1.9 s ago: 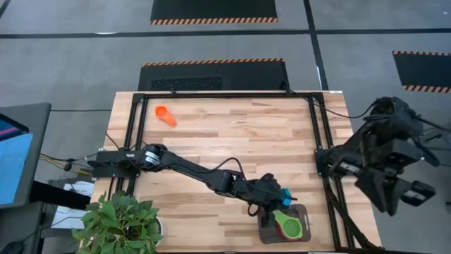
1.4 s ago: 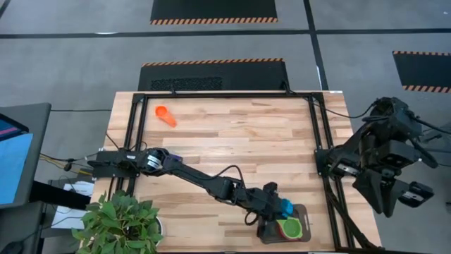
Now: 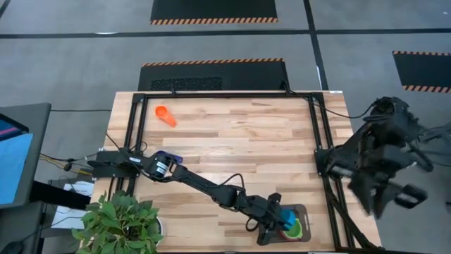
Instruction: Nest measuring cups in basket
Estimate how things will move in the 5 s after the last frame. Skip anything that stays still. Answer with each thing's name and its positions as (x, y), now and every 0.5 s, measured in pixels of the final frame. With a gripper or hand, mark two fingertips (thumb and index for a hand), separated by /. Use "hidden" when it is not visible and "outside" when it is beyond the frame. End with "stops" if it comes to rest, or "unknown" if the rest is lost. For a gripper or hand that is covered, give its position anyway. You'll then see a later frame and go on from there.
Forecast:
robot's right gripper: (385, 221)/(374, 216) (331, 242)/(324, 237) (300, 217)/(299, 211) (295, 222)/(293, 216) (293, 218)/(291, 213) (290, 220)/(289, 215) (290, 218)/(290, 218) (292, 219)/(292, 218) (294, 222)/(294, 222) (297, 219)/(296, 219) (298, 218)/(298, 218)

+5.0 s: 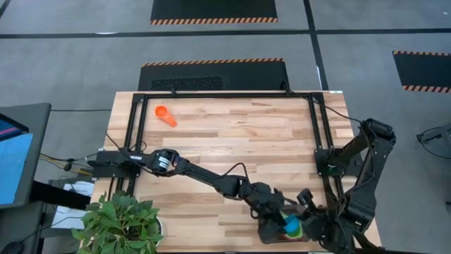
robot's left gripper: (287, 227)/(286, 233) (288, 230)/(287, 236) (283, 218)/(283, 223) (281, 214)/(281, 218) (281, 215)/(281, 219) (281, 215)/(281, 219) (273, 222)/(273, 226) (238, 208)/(239, 211) (215, 158)/(214, 165) (182, 117)/(185, 124) (159, 120)/(164, 125)
robot's right gripper: (298, 218)/(298, 218) (297, 216)/(297, 216) (297, 216)/(297, 216) (297, 217)/(297, 217) (300, 217)/(300, 217) (304, 221)/(303, 219) (305, 204)/(305, 203) (292, 184)/(293, 182) (275, 152)/(277, 151) (268, 118)/(269, 117) (226, 109)/(227, 108)

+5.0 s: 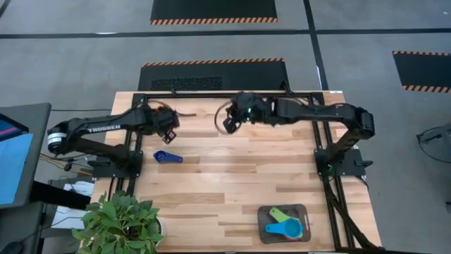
robot's left gripper: (159, 120)/(164, 125) (166, 115)/(172, 117) (167, 109)/(174, 109) (176, 110)/(182, 108) (169, 121)/(174, 120) (166, 120)/(170, 119) (184, 107)/(188, 105) (201, 103)/(204, 101) (188, 100)/(192, 98) (170, 112)/(173, 110) (166, 120)/(167, 120)

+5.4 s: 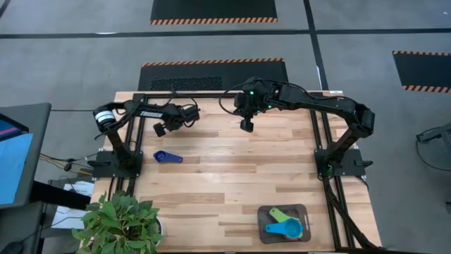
orange measuring cup: hidden hidden (164, 115) (164, 113) (163, 112) (163, 113) (163, 113) (165, 113) (180, 121) (199, 132) (199, 132)
human hand: outside outside outside outside outside (433, 197)/(431, 205) (433, 190)/(432, 199) (443, 184)/(442, 192) (435, 177)/(433, 186) (436, 170)/(434, 184) (443, 184)/(446, 190)
robot's left gripper: (174, 125)/(174, 125) (164, 116)/(165, 116) (164, 117)/(164, 117) (164, 117)/(164, 116) (166, 112)/(166, 112) (161, 111)/(161, 111) (161, 115)/(161, 115) (164, 114)/(164, 114) (178, 124)/(178, 124) (197, 126)/(197, 126) (187, 123)/(187, 123)
robot's right gripper: (233, 113)/(233, 111) (233, 113)/(233, 111) (234, 114)/(234, 112) (234, 115)/(234, 114) (235, 117)/(235, 115) (236, 118)/(236, 116) (238, 119)/(238, 117) (239, 120)/(240, 119) stops

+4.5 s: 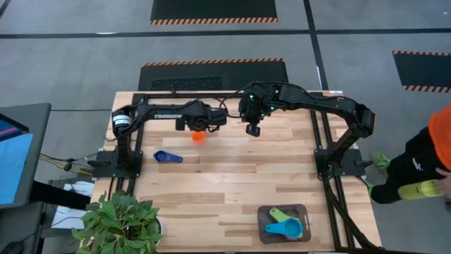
orange measuring cup: (199, 132) (199, 132) (200, 133) (218, 149) (228, 154) (237, 159) (243, 162) (244, 162) (244, 162) (244, 163) (253, 162)
human hand: (436, 170)/(434, 184) (443, 184)/(446, 190) outside outside outside outside (391, 155)/(386, 149) (402, 160)/(395, 155) (421, 171)/(415, 165) (402, 158)/(396, 153) (400, 159)/(393, 153)
robot's left gripper: (197, 126)/(197, 126) (187, 123)/(187, 123) (195, 129)/(195, 129) (210, 137)/(210, 137) (207, 142)/(207, 142) (222, 156)/(222, 156) (217, 155)/(217, 155) (187, 151)/(187, 151) (170, 156)/(170, 156) (163, 164)/(163, 164) (165, 168)/(165, 168)
robot's right gripper: (241, 121)/(241, 120) (239, 123)/(239, 121) (237, 126)/(237, 124) (237, 127)/(237, 125) (236, 129)/(237, 127) (237, 129)/(237, 127) (245, 136)/(245, 135) (255, 142)/(255, 141) (234, 154)/(234, 153) (231, 152)/(232, 152) (232, 158)/(232, 158)

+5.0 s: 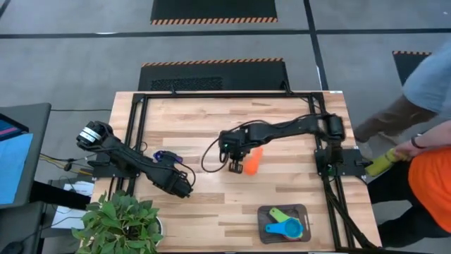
orange measuring cup: (253, 162) (255, 164) (255, 165) (254, 165) (254, 165) (254, 166) (254, 166) (251, 169) (246, 175) (244, 176) (241, 178)
human hand: (400, 159)/(393, 153) (412, 156)/(404, 149) (417, 165)/(410, 158) (420, 168)/(412, 162) (422, 168)/(414, 161) (424, 166)/(416, 158) stops
robot's left gripper: (165, 168)/(165, 168) (169, 167)/(169, 167) (170, 166)/(170, 166) (172, 166)/(172, 166) (173, 167)/(173, 167) (174, 167)/(174, 167) (176, 168)/(176, 168) (178, 169)/(178, 169) (179, 169)/(179, 169) (179, 169)/(179, 169) (201, 165)/(201, 165)
robot's right gripper: (232, 158)/(232, 158) (250, 156)/(250, 154) (260, 164)/(260, 159) (271, 165)/(271, 155) (266, 166)/(264, 155) (270, 167)/(268, 157) (269, 166)/(267, 159) (269, 169)/(268, 163) (264, 181)/(263, 177) (263, 187)/(261, 185) (259, 186)/(258, 184)

